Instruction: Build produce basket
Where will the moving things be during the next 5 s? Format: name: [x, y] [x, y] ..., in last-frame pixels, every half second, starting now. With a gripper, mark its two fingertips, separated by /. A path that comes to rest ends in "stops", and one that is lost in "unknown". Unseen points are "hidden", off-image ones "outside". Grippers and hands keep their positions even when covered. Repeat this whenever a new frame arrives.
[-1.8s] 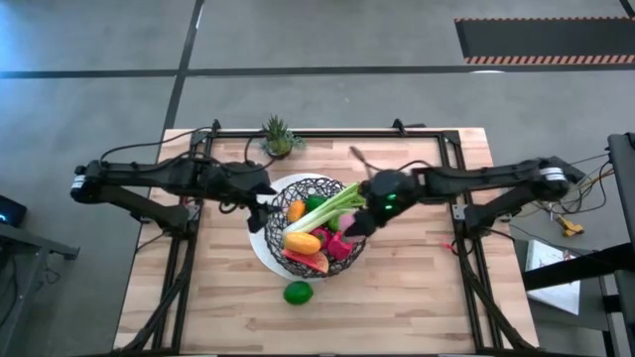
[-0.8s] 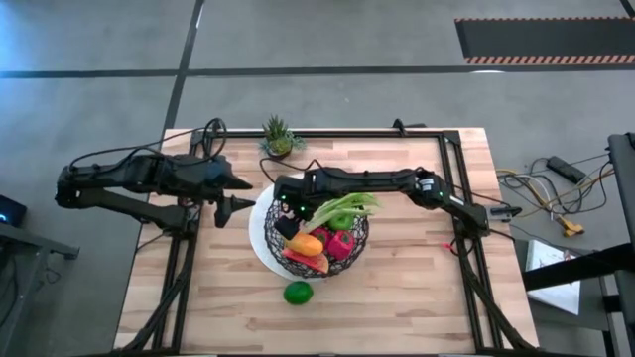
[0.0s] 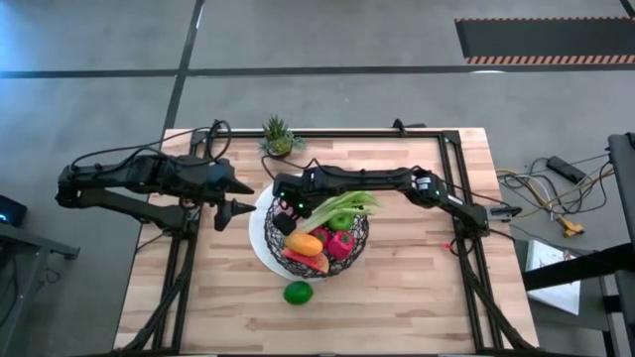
green lime: [298, 293] [298, 293] [298, 293] [298, 293] [298, 293] [299, 294] [300, 295] [301, 296] [305, 296] [306, 293] [300, 314]
robot's left gripper: [254, 193]/[255, 207] [254, 193]/[256, 207] [252, 194]/[253, 208] [242, 228]/[240, 241] [240, 277]/[238, 293] [274, 297]/[277, 312] [277, 288]/[280, 312] [292, 288]/[297, 311] [303, 285]/[311, 308] [307, 282]/[315, 301] [303, 325]/[302, 347]
robot's right gripper: [284, 225]/[297, 212] [285, 218]/[298, 205] [293, 205]/[306, 191] [320, 226]/[330, 206] [353, 231]/[361, 211] [362, 234]/[370, 215] stops

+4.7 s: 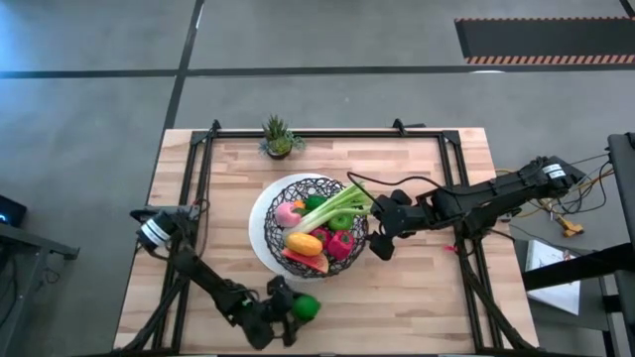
green lime: [305, 306] [297, 319] [324, 240] [329, 227] [333, 223] [332, 226] stops
robot's left gripper: [308, 296]/[314, 315] [305, 316]/[302, 338] [328, 234]/[333, 253] [331, 213]/[340, 229] [334, 216]/[342, 233] [335, 215]/[341, 235] [331, 213]/[336, 234] [318, 203]/[322, 223] [286, 188]/[291, 204] stops
robot's right gripper: [364, 236]/[372, 218] [363, 237]/[371, 218] [360, 234]/[368, 216] [360, 234]/[366, 215] [348, 231]/[354, 213] [348, 230]/[354, 212] [354, 230]/[360, 212] [376, 233]/[379, 215] [416, 217]/[417, 200] [448, 192]/[446, 187] [422, 189]/[422, 189]

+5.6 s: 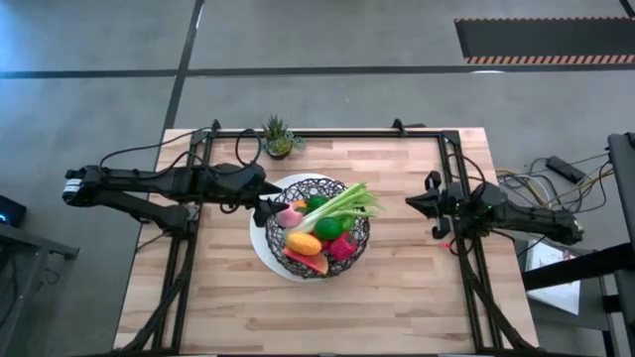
robot's left gripper: [282, 191]/[289, 204] [275, 186]/[282, 199] [266, 179]/[273, 191] [251, 176]/[255, 185] [233, 181]/[233, 181] [248, 197]/[248, 197] [252, 209]/[252, 209] stops

